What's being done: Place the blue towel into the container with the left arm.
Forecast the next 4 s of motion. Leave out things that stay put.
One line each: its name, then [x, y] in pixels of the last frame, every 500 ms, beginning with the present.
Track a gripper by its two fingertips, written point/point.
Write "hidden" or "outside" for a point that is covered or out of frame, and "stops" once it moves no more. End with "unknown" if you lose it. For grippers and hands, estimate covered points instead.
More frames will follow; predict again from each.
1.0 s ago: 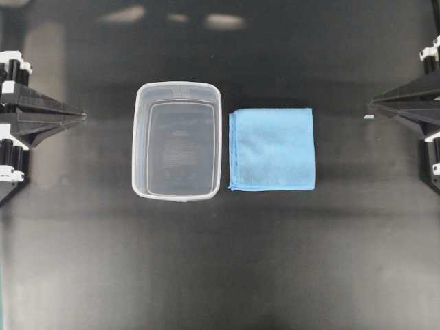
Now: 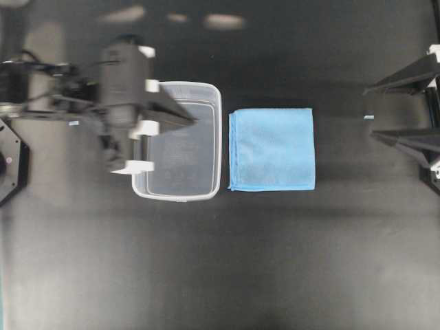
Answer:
blue towel: [272, 149] [272, 149] [272, 149] [272, 149] [272, 152] [273, 134] [205, 128] [179, 127] [178, 140]
robot's left gripper: [193, 114]/[193, 122] [258, 91]/[260, 143] [283, 115]/[283, 159] [276, 124]/[276, 165] [276, 156]/[275, 162] [284, 132]/[284, 139] [197, 119]/[197, 127] [178, 120]/[178, 127] [180, 102]/[180, 150]
robot's right gripper: [377, 139]/[368, 85] [398, 135]/[387, 77] [400, 135]/[390, 78] [419, 130]/[407, 72] stops

